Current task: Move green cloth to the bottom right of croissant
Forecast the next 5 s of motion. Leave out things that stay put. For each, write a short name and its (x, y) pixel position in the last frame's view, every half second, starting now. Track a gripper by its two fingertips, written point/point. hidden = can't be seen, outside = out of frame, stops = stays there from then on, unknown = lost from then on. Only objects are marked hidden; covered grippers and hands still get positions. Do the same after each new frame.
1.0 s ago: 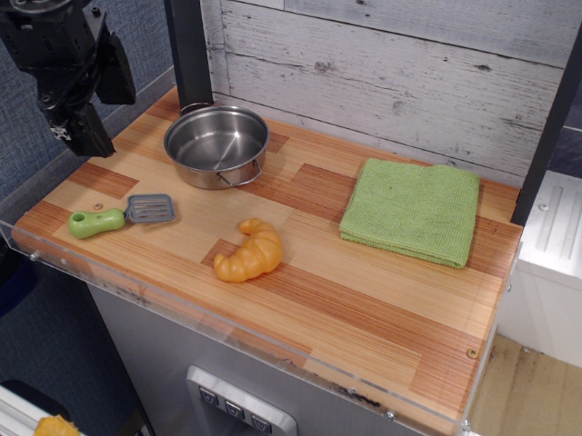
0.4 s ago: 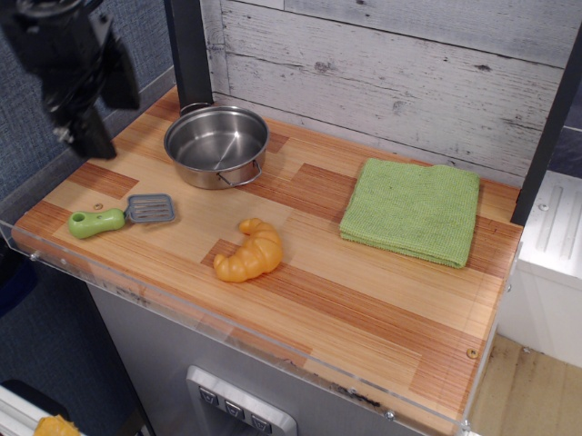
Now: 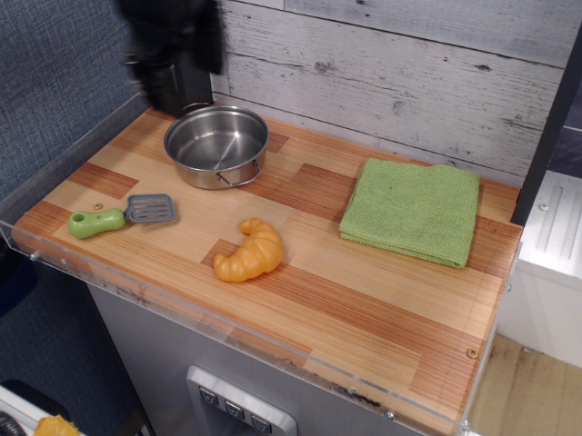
green cloth: (413, 211) (413, 211) (413, 211) (413, 211) (413, 211) (410, 215) (398, 236) (389, 269) (377, 318) (368, 329) (366, 327)
black robot gripper: (169, 114)/(211, 73) (268, 140)/(313, 103) (367, 166)/(416, 133) (387, 207)/(435, 178) (399, 232)/(444, 205) (396, 238)/(442, 211) (383, 261)/(432, 233) (373, 296)/(426, 267) (359, 345)/(419, 318) (348, 356)/(409, 327) (346, 338)/(406, 304)

